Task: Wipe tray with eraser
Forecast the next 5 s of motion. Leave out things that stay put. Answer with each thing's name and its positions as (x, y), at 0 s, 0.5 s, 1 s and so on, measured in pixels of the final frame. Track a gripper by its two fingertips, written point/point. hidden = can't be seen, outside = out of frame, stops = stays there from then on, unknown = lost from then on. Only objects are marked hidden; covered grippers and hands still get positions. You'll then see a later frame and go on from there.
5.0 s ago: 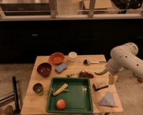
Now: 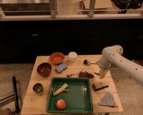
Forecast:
robot's right gripper: (100, 77)/(95, 64) (101, 77)/(96, 64) (102, 78)/(97, 65) (102, 80)/(97, 67) (102, 81)/(96, 69) (102, 81)/(96, 68) (103, 83)/(96, 70) (103, 86)/(96, 72) (103, 87)/(96, 74) (104, 88)/(96, 75) (103, 89)/(96, 76)

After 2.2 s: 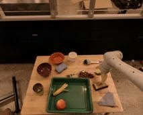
wooden block eraser: (101, 86) (101, 86) (101, 86) (101, 86) (101, 86) (101, 86) (100, 86) (99, 86) (98, 85) (96, 85) (95, 85)
pale yellow banana: (61, 89) (61, 89) (61, 89) (61, 89) (61, 89) (61, 89) (61, 90) (60, 90) (59, 90) (59, 90) (58, 91)
robot's right gripper: (102, 81)/(96, 68) (102, 82)/(95, 69) (103, 85)/(96, 71) (103, 86)/(96, 73) (104, 88)/(96, 75) (104, 89)/(97, 75) (103, 90)/(96, 77) (102, 87)/(97, 79) (100, 84)/(99, 82) (101, 83)/(100, 82) (100, 83)/(99, 81)

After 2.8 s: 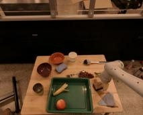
wooden block eraser: (101, 86) (99, 86) (98, 85) (97, 85) (96, 85) (94, 84) (93, 84) (92, 84) (91, 84) (89, 83) (88, 83)
green tray: (70, 95) (69, 95) (69, 95) (68, 96) (68, 96) (67, 96) (66, 96) (66, 96) (65, 96) (65, 96) (64, 97)
pale yellow banana: (61, 89) (60, 90) (60, 90) (59, 90) (58, 91) (57, 91) (57, 91) (56, 92) (55, 92) (55, 92) (54, 92)
red apple: (61, 104) (60, 105) (60, 105) (59, 105) (59, 106) (58, 106) (58, 106) (57, 107) (57, 107) (56, 107) (55, 108)
robot's right gripper: (103, 89)/(96, 76) (103, 88)/(97, 78) (101, 85)/(99, 81) (101, 84)/(100, 82) (100, 83)/(99, 81) (99, 83)/(98, 81) (97, 83)/(96, 82) (94, 83)/(93, 81) (92, 83)/(91, 81) (90, 81)/(89, 80) (89, 81)/(88, 79)

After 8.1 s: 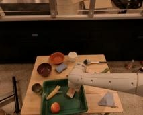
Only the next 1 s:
robot's right gripper: (73, 88)/(71, 87) (71, 89)/(69, 88) (70, 89)/(69, 88)

